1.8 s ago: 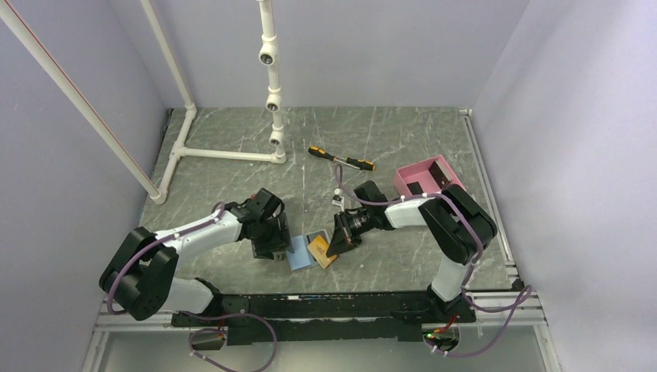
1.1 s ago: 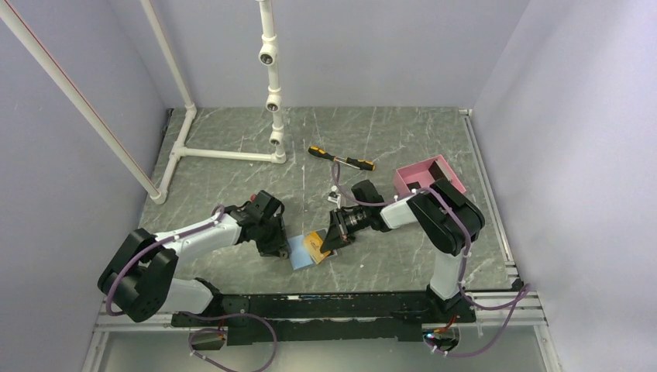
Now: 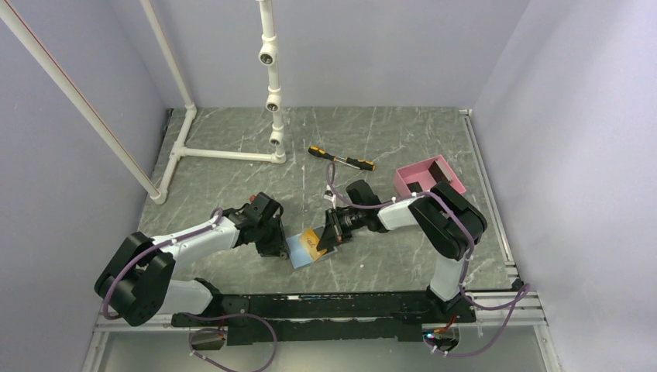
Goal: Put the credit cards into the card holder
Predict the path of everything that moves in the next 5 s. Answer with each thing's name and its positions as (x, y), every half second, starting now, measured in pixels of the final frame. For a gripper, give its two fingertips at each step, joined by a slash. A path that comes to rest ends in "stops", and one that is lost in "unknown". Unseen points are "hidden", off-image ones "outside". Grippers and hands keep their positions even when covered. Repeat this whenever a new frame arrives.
light blue card holder: (311, 247) (311, 247) (314, 246) (320, 245) (324, 245) stops
orange credit card: (314, 244) (313, 243) (318, 243) (326, 242) (329, 242) (324, 245) (319, 248) stops
robot's left gripper: (281, 254)/(289, 251) (281, 254)/(288, 251) (281, 254)/(289, 251) (282, 255)/(289, 252) (289, 262)/(296, 260) (294, 263)/(298, 262) (297, 261)/(300, 260) (292, 255)/(302, 252) (306, 257)/(317, 254) stops
robot's right gripper: (317, 248)/(317, 248) (314, 249)/(314, 249) (312, 248)/(321, 246) (317, 250)/(335, 243) (322, 243)/(335, 237) (320, 242)/(333, 237) (311, 252)/(322, 249) (318, 250)/(321, 248) (326, 254)/(326, 254) stops

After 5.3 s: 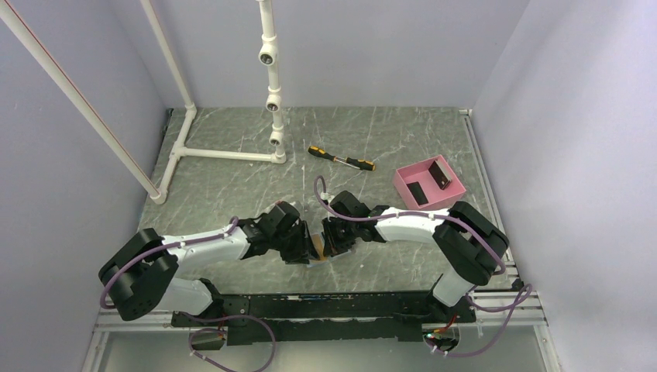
robot's left gripper: (310, 260)/(319, 257) (314, 255)/(323, 252) (305, 252)/(322, 247) (305, 257)/(322, 252) (307, 257)/(324, 252) (307, 256)/(325, 250) (305, 260)/(324, 254) (307, 260)/(322, 256) (311, 258)/(325, 255) (322, 253)/(336, 250) (339, 241)/(356, 239)
robot's right gripper: (325, 254)/(325, 254) (324, 253)/(325, 253) (324, 254)/(324, 254) (324, 254)/(324, 254) (324, 254)/(324, 254) (324, 254)/(324, 254) (323, 254)/(323, 254) (323, 254)/(323, 254) (324, 254)/(324, 254) (330, 255)/(331, 255) (373, 217)/(377, 217)

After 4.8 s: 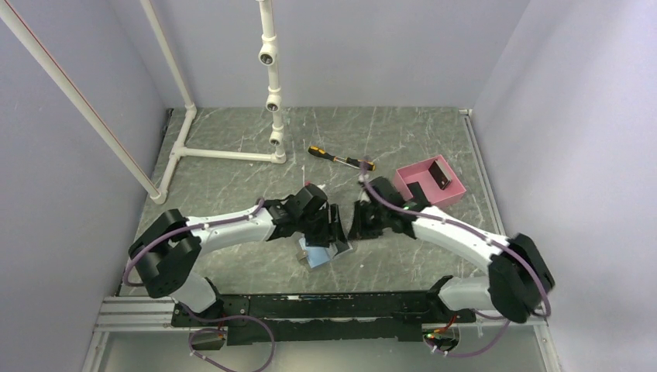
robot's left gripper: (330, 245)/(346, 242) (334, 230)/(354, 228) (302, 214)/(324, 222) (296, 217)/(317, 225) stops
robot's right gripper: (349, 237)/(350, 237) (398, 184)/(412, 188) (425, 168)/(442, 170) (432, 174)/(447, 172) (435, 178)/(451, 176) (434, 181)/(448, 178) (435, 180)/(446, 178) (438, 179)/(443, 178) (443, 178)/(444, 178) stops

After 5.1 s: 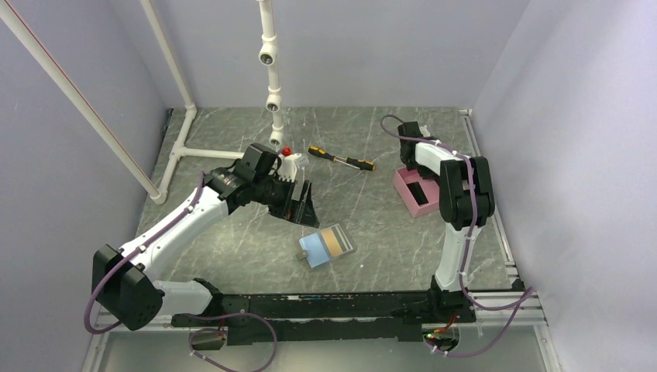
black credit card: hidden hidden hidden hidden (437, 170) (423, 172) (408, 175) (401, 176) (408, 174) stops
pink box: (429, 186) (431, 182) (434, 181) (438, 179) (439, 179) (425, 182) (411, 186) (401, 188) stops
black credit card: (417, 192) (420, 187) (421, 185) (425, 181) (425, 182) (411, 184) (397, 186) (387, 188) stops
orange credit card: hidden hidden hidden hidden (449, 177) (435, 181) (422, 185) (413, 188) stops
robot's left gripper: (299, 218)/(318, 223) (299, 219)/(318, 225) (299, 219)/(318, 224) (299, 220)/(318, 225) (301, 222)/(319, 226) (307, 221)/(324, 222) (329, 224)/(344, 221) (364, 187)/(376, 183) (384, 184)/(396, 180) (386, 183)/(394, 178) (395, 176)/(395, 176)
robot's right gripper: (440, 177)/(448, 174) (446, 173)/(447, 173) (445, 172)/(448, 172) (446, 174)/(446, 174) (444, 173)/(445, 173) (423, 179)/(423, 179) (388, 189)/(389, 189) (404, 188)/(404, 188) (413, 180)/(413, 180) stops

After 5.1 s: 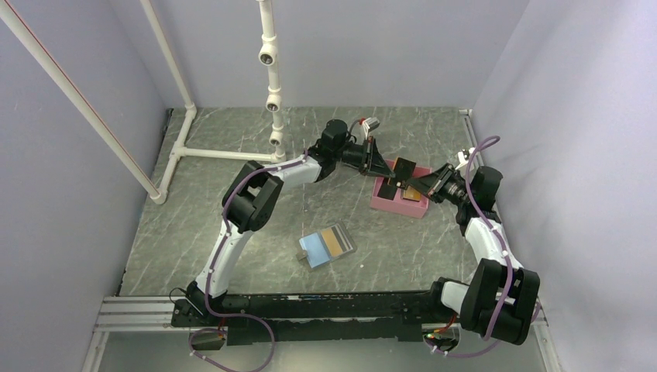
black credit card: (403, 172) (399, 178) (399, 179) (400, 181) (400, 183) (399, 183) (398, 179) (402, 179) (404, 179) (384, 182) (333, 199)
robot's left gripper: (395, 177)/(395, 177) (393, 181)/(393, 181) (393, 181)/(393, 181) (395, 184)/(395, 184) (393, 186)/(393, 186) (391, 186)/(391, 186) (392, 182)/(392, 182) (394, 181)/(394, 181) (392, 185)/(399, 180) (361, 192)/(372, 185) (321, 214)/(330, 212)
robot's right gripper: (408, 180)/(409, 180) (409, 171)/(412, 176) (411, 171)/(415, 176) (410, 171)/(414, 175) (411, 170)/(414, 174) (409, 172)/(412, 175) (408, 169)/(409, 171) (410, 170)/(410, 170) (418, 171)/(419, 171) (386, 171)/(386, 171) (340, 186)/(340, 186)

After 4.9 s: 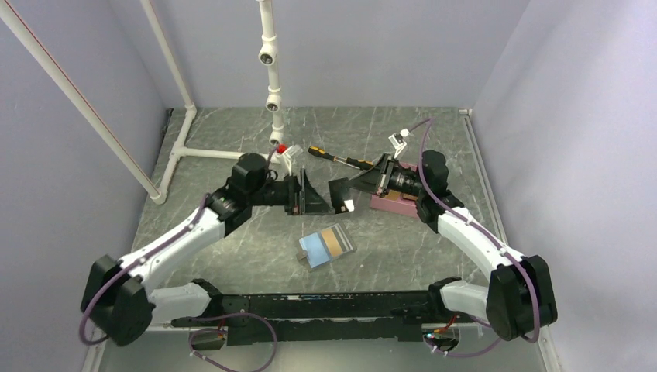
black credit card: (341, 195) (323, 212) (316, 230) (315, 244) (317, 249) (317, 251) (318, 250) (320, 248) (322, 243) stops
robot's left gripper: (325, 211)/(334, 209) (320, 215)/(321, 215) (314, 235)/(314, 235) (313, 251)/(313, 251) (316, 251)/(316, 251) (314, 255)/(314, 255) (316, 254)/(316, 254) (318, 252)/(318, 252) (324, 249)/(324, 249) (321, 247)/(321, 247) (320, 244)/(320, 244)
robot's right gripper: (347, 183)/(347, 183) (328, 193)/(328, 193) (333, 219)/(342, 219) (340, 236)/(341, 236) stops

